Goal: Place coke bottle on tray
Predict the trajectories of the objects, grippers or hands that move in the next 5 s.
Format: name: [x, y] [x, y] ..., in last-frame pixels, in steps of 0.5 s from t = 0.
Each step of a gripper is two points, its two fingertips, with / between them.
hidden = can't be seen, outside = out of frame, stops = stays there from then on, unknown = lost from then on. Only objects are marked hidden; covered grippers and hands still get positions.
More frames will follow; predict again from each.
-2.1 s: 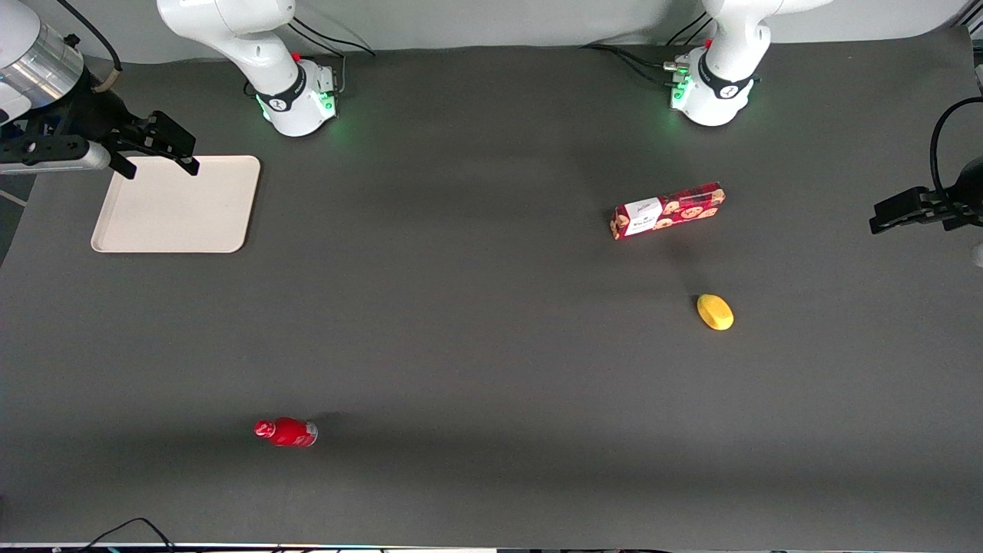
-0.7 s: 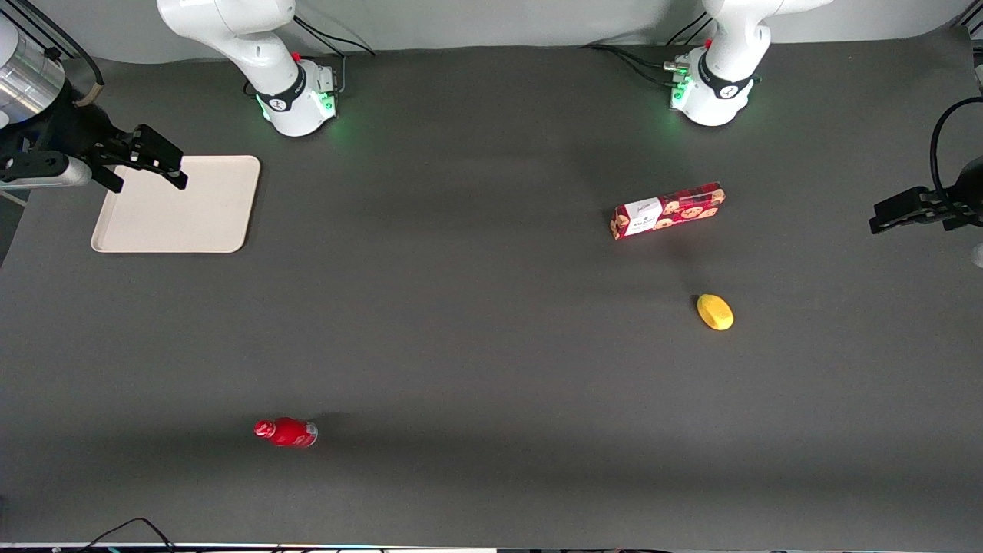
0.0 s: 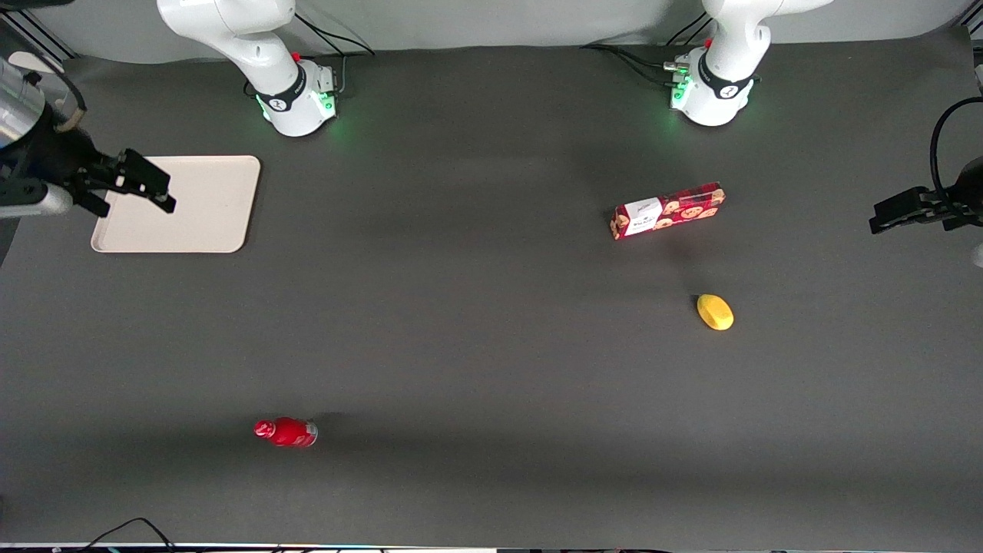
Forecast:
red coke bottle: [287, 433] [287, 433] [287, 433] [287, 433] [287, 433] [287, 433] [287, 433] [287, 433] [288, 433] [287, 427] [262, 387]
gripper: [112, 216]/[172, 211] [138, 323]/[197, 318] [198, 402]/[252, 396] [219, 435]/[270, 427] [234, 446]/[280, 439] [245, 444]/[286, 440] [255, 444]/[279, 442] [259, 444]/[276, 442] [256, 443]/[284, 441] [265, 442]/[280, 441] [244, 420]/[260, 419]

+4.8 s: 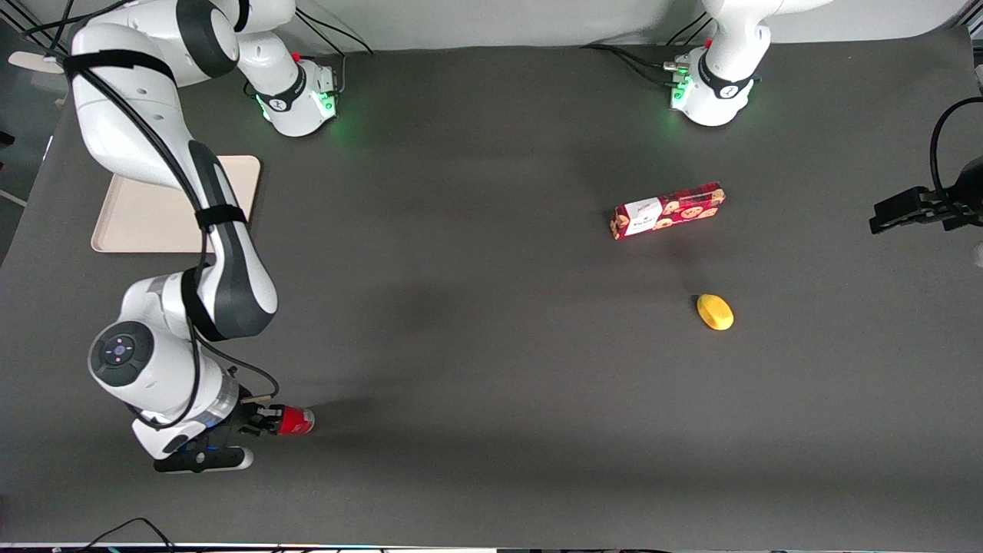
red coke bottle: [284, 419] [228, 338] [136, 250] [26, 174] [51, 182] [75, 191] [90, 198] stops
gripper: [261, 432]/[276, 431] [216, 373]/[233, 372] [84, 242]/[106, 238] outside outside [30, 191]/[43, 187] [61, 197]/[74, 193] [61, 195]/[74, 191] [57, 196]/[84, 188] [32, 199]/[75, 182] outside/[48, 162]

